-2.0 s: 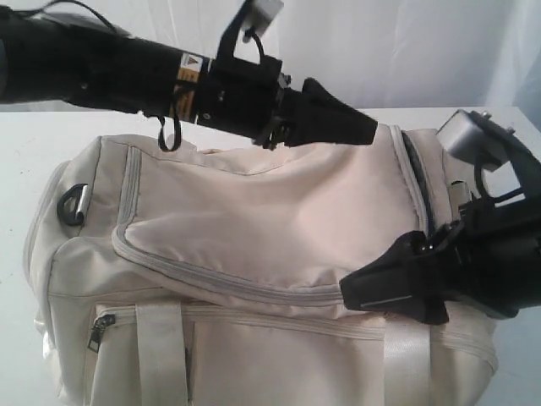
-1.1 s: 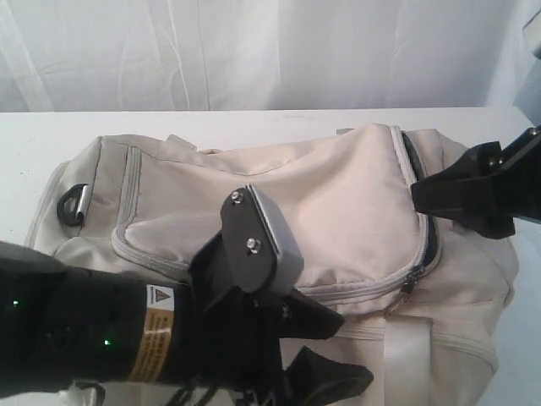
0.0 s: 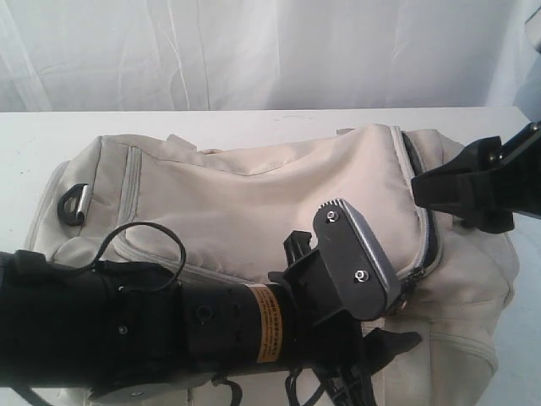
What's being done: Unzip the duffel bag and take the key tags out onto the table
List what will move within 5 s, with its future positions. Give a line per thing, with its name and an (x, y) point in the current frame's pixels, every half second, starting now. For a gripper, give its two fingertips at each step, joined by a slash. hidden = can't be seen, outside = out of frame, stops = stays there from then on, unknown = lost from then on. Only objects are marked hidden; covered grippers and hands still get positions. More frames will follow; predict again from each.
robot's left gripper: (400, 299)/(432, 345) (396, 302)/(427, 344) (409, 311)/(414, 317) (394, 277)/(400, 282) (380, 321)/(386, 327) (313, 318)/(318, 324) (227, 309)/(233, 314) (83, 264)/(90, 268) (17, 252)/(24, 255) (15, 250)/(23, 253) (29, 234)/(35, 239)
robot's right gripper: (416, 193)/(478, 182) (416, 193)/(478, 182) (416, 194)/(478, 182) (432, 227)/(493, 220) (388, 231)/(423, 236) (403, 211)/(404, 211) (411, 195)/(413, 195) (412, 189)/(414, 189) (417, 192)/(419, 192) (416, 162)/(454, 156) (337, 206)/(371, 155)

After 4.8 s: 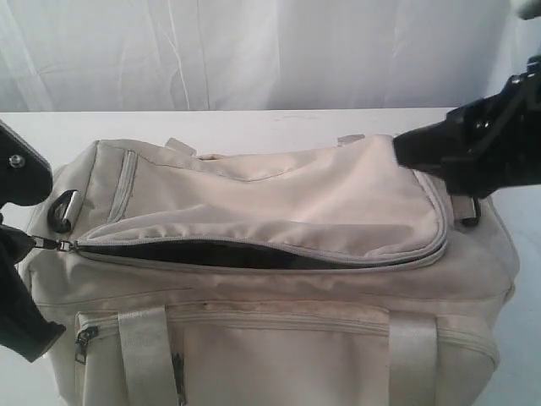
robot's left gripper: (19, 242)/(26, 246) (45, 232)/(51, 237) (47, 213)/(53, 219) (26, 216)/(32, 222) (22, 188)/(27, 194) (90, 145)/(96, 150) (82, 155)/(89, 159) (46, 202)/(51, 207) (35, 183)/(40, 189) (37, 141)/(42, 147) (37, 138)/(43, 144)
robot's right gripper: (398, 148)/(449, 124) (263, 248)/(286, 180) (156, 297)/(183, 229) (91, 277)/(121, 214) (99, 250)/(101, 246) (114, 215)/(116, 211) (118, 207)/(120, 204) (83, 228)/(117, 185) (55, 176)/(95, 135) (57, 202)/(88, 166) (88, 226)/(103, 198)

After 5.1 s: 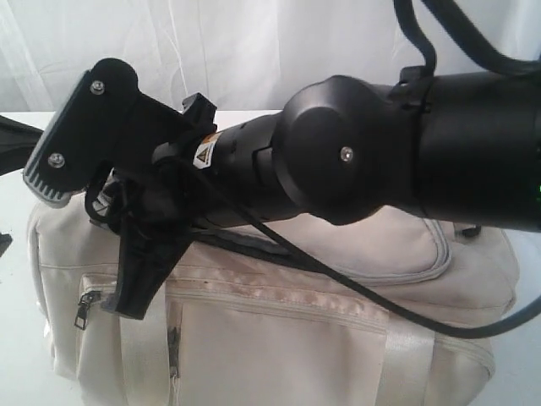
robot's left gripper: (37, 138)/(43, 144) (37, 138)/(43, 143) (58, 132)/(64, 138) (118, 139)/(122, 144) (93, 108)/(98, 112) (127, 95)/(131, 99) (125, 98)/(130, 101) (77, 81)/(128, 100) outside/(17, 74) outside outside
robot's right gripper: (97, 227)/(110, 198) (128, 208)/(140, 181) (142, 208)/(143, 205) (155, 214)/(156, 211) (160, 208)/(161, 206) (176, 183)/(177, 180) (177, 174)/(178, 171) (178, 194)/(179, 191) (176, 66)/(178, 64) (189, 19)/(191, 19) outside

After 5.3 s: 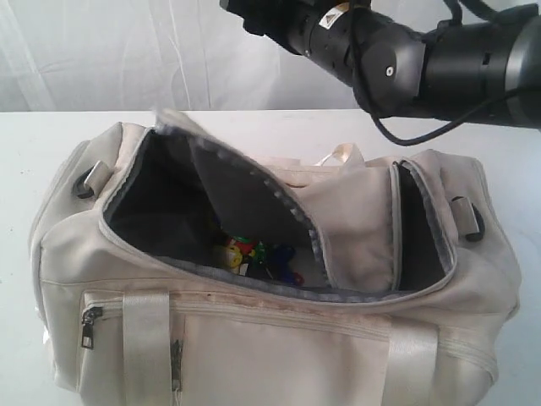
beige duffel bag: (274, 269) (274, 269) (274, 269) (274, 269) (273, 262) (273, 255) (273, 253) (274, 258) (274, 260) (274, 265) (274, 269)
robot's right gripper: outside/(288, 3) (292, 93)/(332, 56) (301, 213)/(332, 167) (266, 258)/(292, 209) (341, 193)/(342, 191) (296, 57)/(297, 55) (332, 31)/(343, 29) (342, 71)/(371, 92) (362, 31)/(381, 53) (335, 102)/(364, 108) (272, 154)/(299, 150)

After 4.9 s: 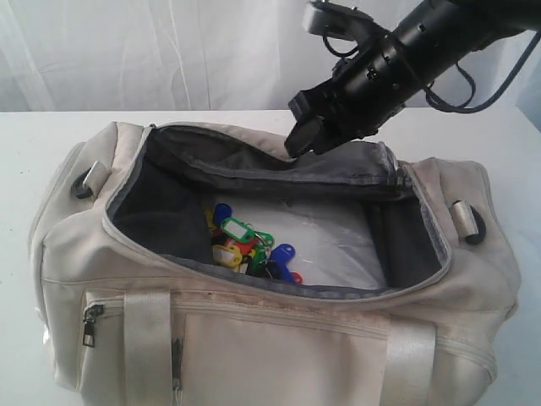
beige duffel bag: (274, 269) (274, 269) (274, 269) (274, 269) (274, 269) (274, 269) (274, 269) (274, 269) (225, 270) (175, 271) (157, 271)
ring of colourful key tags: (250, 249) (251, 249) (252, 250) (238, 233) (329, 138) (536, 72) hidden (533, 275) (454, 272) (375, 270) (367, 264)
robot's right gripper: (293, 150)/(316, 147) (228, 236)/(258, 223) (218, 247)/(247, 231) (214, 211)/(219, 208) (316, 82)/(320, 79) outside outside (527, 220)/(533, 217) (379, 259)/(383, 258) (280, 246)/(285, 246) (302, 195)/(306, 194)

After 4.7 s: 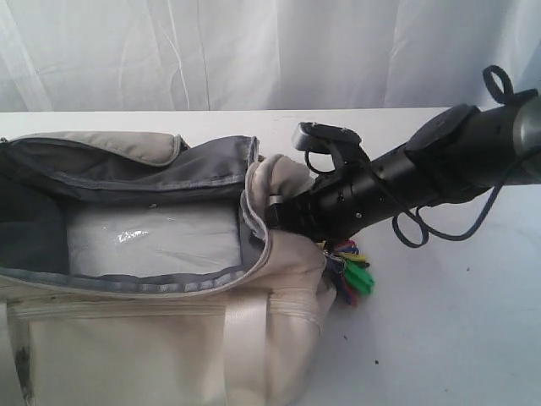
ring of colourful key tags: (343, 269) (382, 261) (418, 256) (385, 287) stops
robot's right gripper: (274, 239)/(279, 239) (368, 195)/(373, 194) (393, 207)/(397, 205) (367, 210)/(403, 197) (423, 196)/(471, 176) outside outside stops

